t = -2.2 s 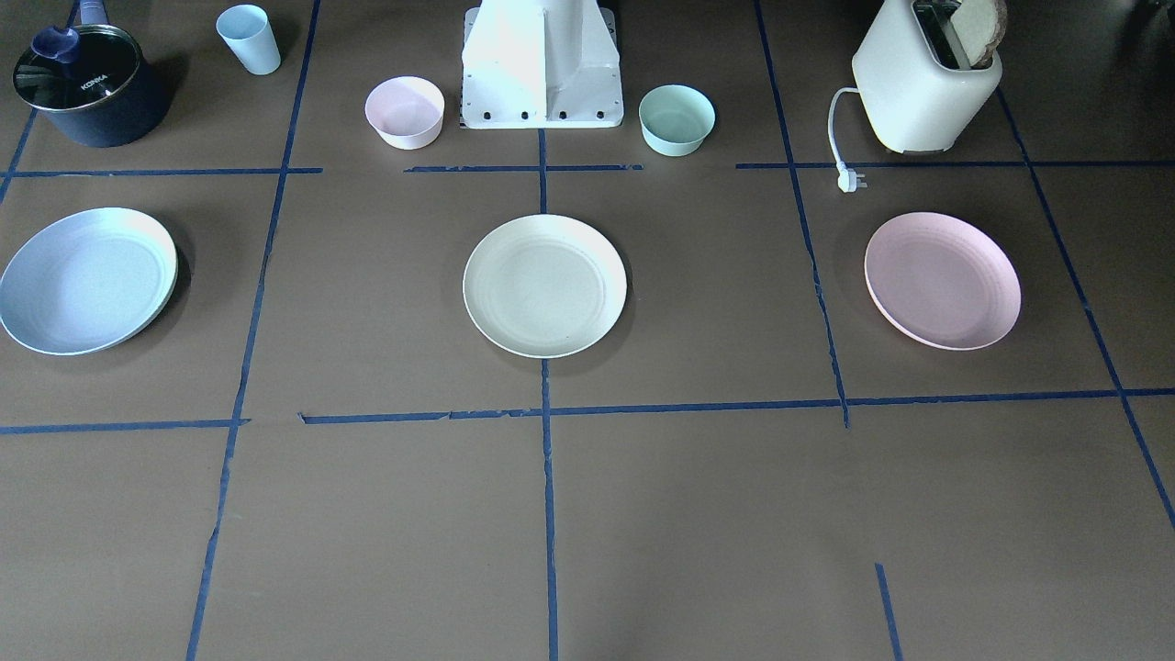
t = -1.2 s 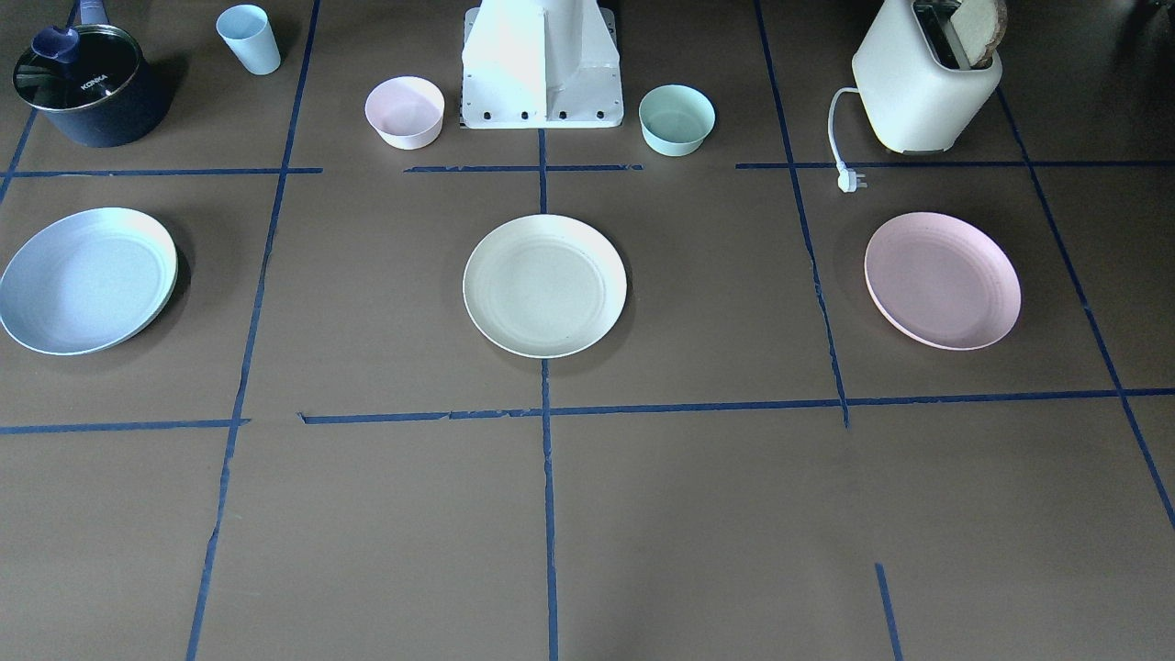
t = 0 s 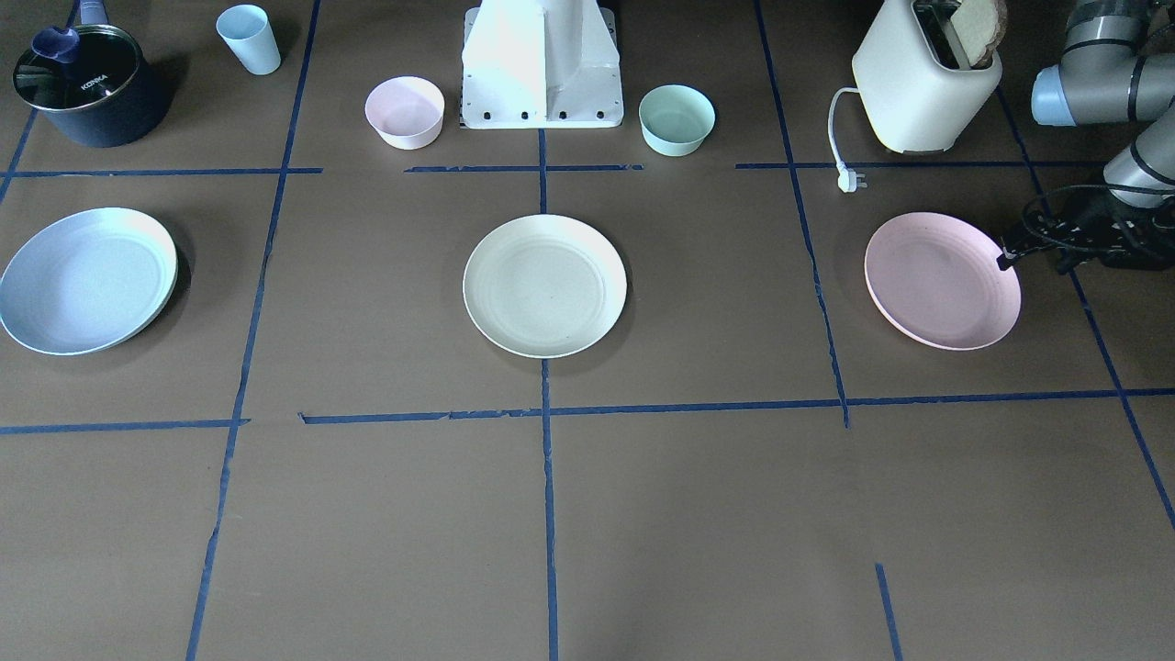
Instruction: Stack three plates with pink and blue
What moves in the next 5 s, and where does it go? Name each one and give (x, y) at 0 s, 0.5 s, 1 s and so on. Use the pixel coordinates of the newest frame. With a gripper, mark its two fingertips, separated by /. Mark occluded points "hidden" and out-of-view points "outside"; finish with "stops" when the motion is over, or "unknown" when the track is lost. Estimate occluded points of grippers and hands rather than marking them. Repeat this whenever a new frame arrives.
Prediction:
pink plate: (942, 281) (932, 275) (922, 269) (858, 271) (722, 279) (594, 286) (556, 284) (542, 283) stops
robot's left gripper: (1073, 272)/(1016, 267) (1045, 275)/(1002, 271) (1013, 272)/(1010, 272) (947, 257)/(945, 256) (799, 264)/(796, 264) (659, 261)/(657, 261) (626, 248)/(617, 248) (686, 258)/(642, 258) (926, 286)/(858, 272) outside/(1146, 200) outside

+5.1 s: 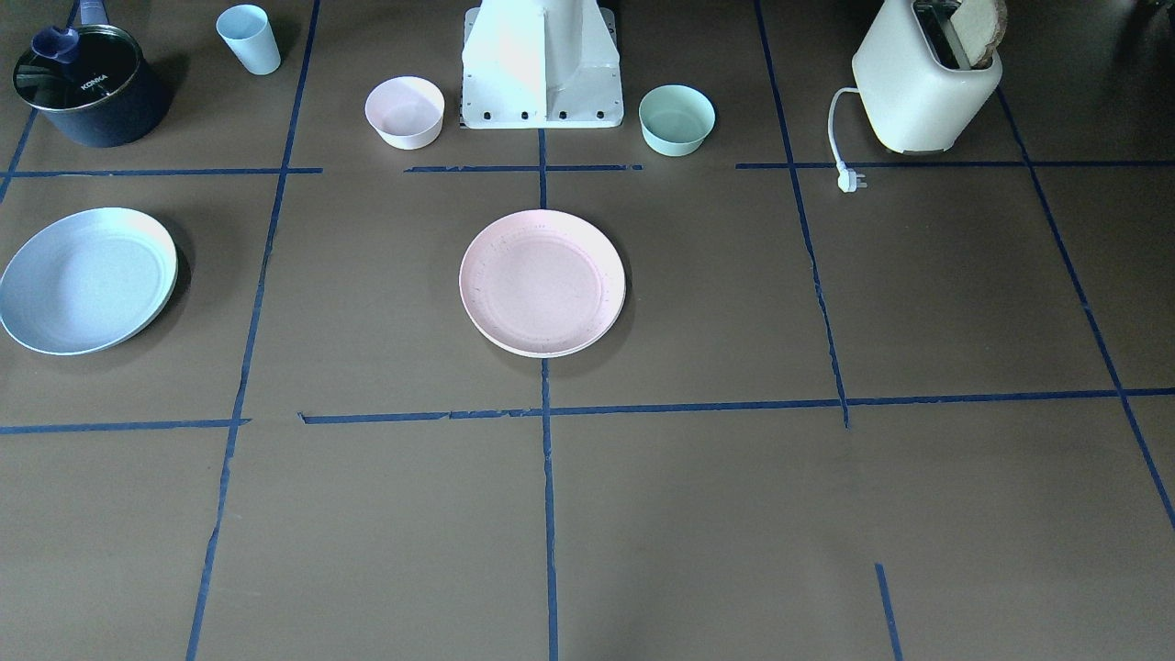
light blue plate: (88, 281) (88, 281) (88, 281) (96, 283) (138, 285) (225, 288) (330, 281) (442, 272) (531, 268) (543, 281) (543, 281)
robot's right gripper: outside (20, 279)/outside (55, 286)/(5, 289) (40, 288)/(30, 289) (59, 281)/(56, 281) (135, 285)/(133, 285) (313, 284)/(311, 284) (428, 258)/(425, 258) (462, 261)/(459, 261) (473, 268)/(456, 269) (455, 282)/(398, 282)

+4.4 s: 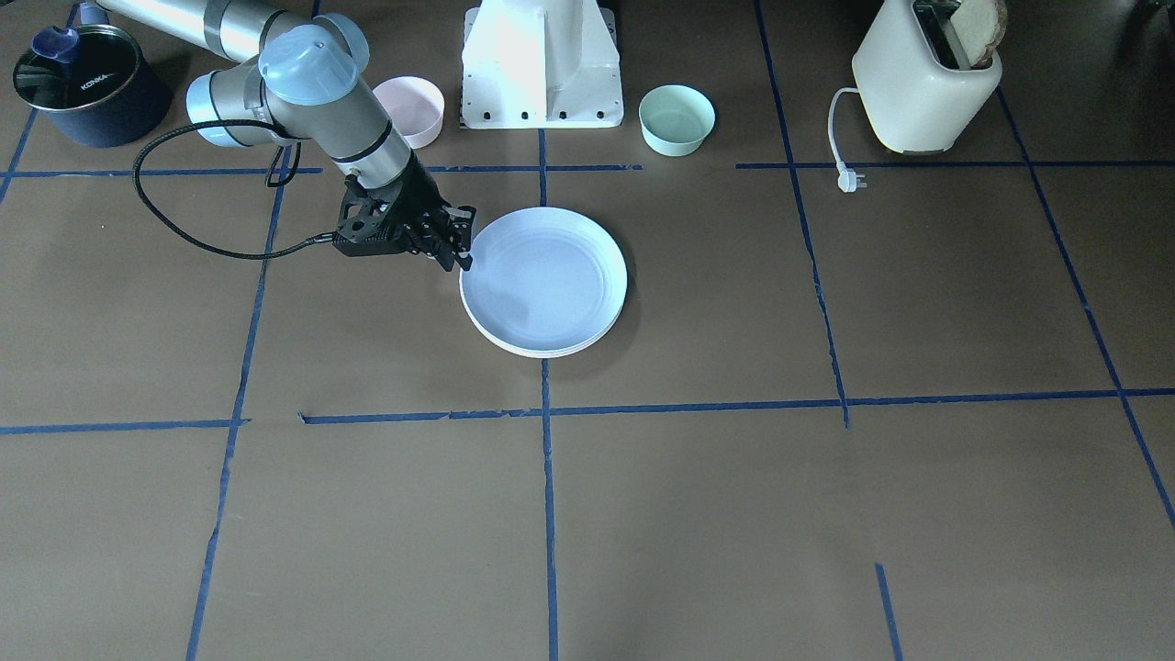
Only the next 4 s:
robot's right gripper: (469, 268)/(460, 268) (465, 278)/(411, 278) (276, 329)/(201, 336) outside outside outside stops

